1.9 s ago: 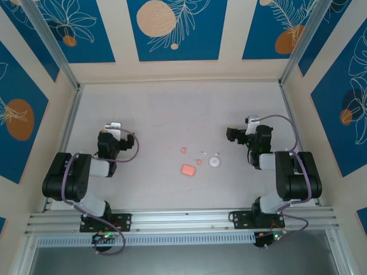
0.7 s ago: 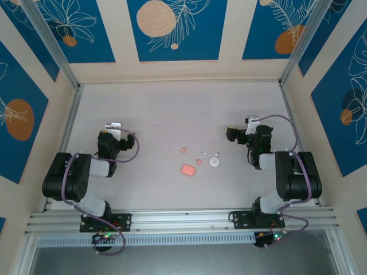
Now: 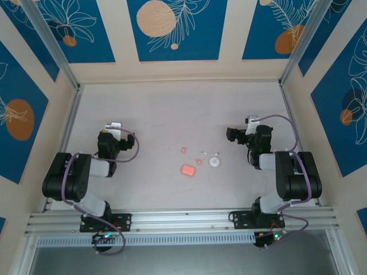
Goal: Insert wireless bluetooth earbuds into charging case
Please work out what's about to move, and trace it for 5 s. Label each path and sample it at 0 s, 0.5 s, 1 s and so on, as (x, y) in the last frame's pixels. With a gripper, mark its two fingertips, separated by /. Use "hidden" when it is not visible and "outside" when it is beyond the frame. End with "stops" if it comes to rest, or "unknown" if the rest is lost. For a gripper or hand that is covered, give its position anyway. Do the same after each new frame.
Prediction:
white round charging case: (214, 162) (214, 162) (214, 162) (214, 162) (214, 162) (214, 162) (214, 162) (213, 159) (208, 148) (199, 144) (189, 139)
robot's left gripper: (110, 131)/(129, 132) (110, 131)/(130, 132) (115, 114)/(131, 116) (133, 130)/(147, 133) (135, 136)/(149, 137) (135, 136)/(149, 138) (135, 137)/(149, 139) (135, 137)/(149, 139) (155, 133)/(164, 139) (173, 136)/(178, 144) (179, 138)/(184, 146)
robot's right gripper: (235, 127)/(253, 127) (235, 127)/(253, 128) (242, 114)/(261, 118) (226, 145)/(239, 150) (217, 157)/(230, 160) (213, 159)/(226, 161) (212, 160)/(224, 161) (214, 160)/(224, 161) (210, 141)/(217, 145) (198, 131)/(203, 134) (188, 129)/(193, 131)

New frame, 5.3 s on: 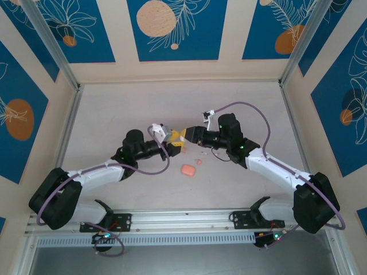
white round charging case: (184, 136) (181, 136) (184, 138) (190, 147) (190, 148) (191, 150) (190, 151) (187, 152) (184, 152) stops
robot's left gripper: (181, 135)/(185, 143) (182, 136)/(184, 139) (184, 140)/(185, 142) (187, 146)/(187, 149) (187, 148)/(187, 150) (187, 148)/(187, 152) (183, 145)/(184, 155) (182, 148)/(183, 158) (183, 149)/(184, 158) (184, 152)/(184, 156) (184, 151)/(184, 155)
robot's right gripper: (186, 130)/(191, 132) (185, 129)/(191, 131) (193, 129)/(202, 128) (206, 144)/(210, 134) (195, 150)/(196, 140) (194, 148)/(194, 145) (197, 148)/(197, 145) (192, 151)/(192, 148) (189, 151)/(189, 148) (189, 151)/(189, 146) (190, 148)/(190, 139)

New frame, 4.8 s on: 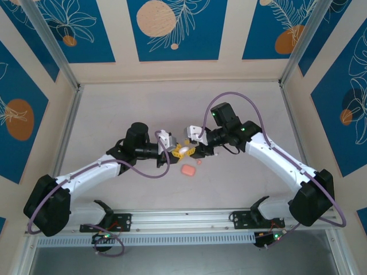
white round charging case: (183, 151) (184, 149) (185, 148) (184, 150) (183, 150) (182, 150) (182, 150) (181, 151) (182, 151) (184, 146) (187, 142)
robot's left gripper: (184, 152)/(184, 156) (184, 151)/(184, 155) (184, 151)/(184, 154) (183, 153)/(184, 156) (181, 154)/(182, 157) (181, 153)/(182, 156) (181, 153)/(182, 155) (180, 153)/(181, 156) (181, 153)/(182, 156) (184, 149)/(185, 151) (188, 145)/(189, 147)
robot's right gripper: (189, 150)/(189, 141) (192, 143)/(193, 134) (194, 137)/(197, 128) (209, 134)/(216, 131) (211, 143)/(217, 139) (206, 152)/(210, 147) (206, 153)/(209, 149) (207, 151)/(209, 149) (207, 143)/(210, 142) (207, 139)/(210, 138) (201, 131)/(203, 131)

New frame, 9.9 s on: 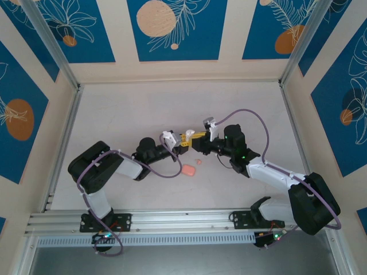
robot's right gripper: (193, 135)/(197, 133) (192, 135)/(198, 132) (191, 134)/(199, 131) (190, 134)/(198, 130) (191, 131)/(199, 128) (198, 124)/(206, 122) (207, 125)/(214, 127) (204, 131)/(209, 133) (198, 131)/(201, 133) (196, 133)/(198, 135) (195, 134)/(196, 135)

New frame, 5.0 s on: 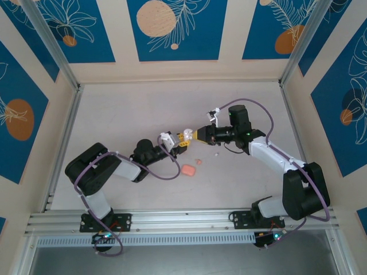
white round charging case: (188, 134) (188, 134) (188, 134) (186, 136) (185, 139) (183, 142) stops
white earbud: (190, 136) (190, 136) (189, 136) (188, 138) (188, 140) (186, 143) stops
robot's left gripper: (188, 137)/(190, 140) (188, 137)/(190, 140) (188, 137)/(190, 140) (188, 137)/(190, 140) (185, 142)/(187, 145) (183, 144)/(185, 147) stops
robot's right gripper: (195, 134)/(196, 135) (193, 135)/(195, 135) (191, 133)/(192, 134) (190, 133)/(192, 134) (205, 131)/(209, 132) (221, 150)/(228, 152) (217, 144)/(226, 146) (214, 148)/(223, 149) (216, 152)/(225, 153) (217, 154)/(227, 154) (218, 151)/(227, 151)

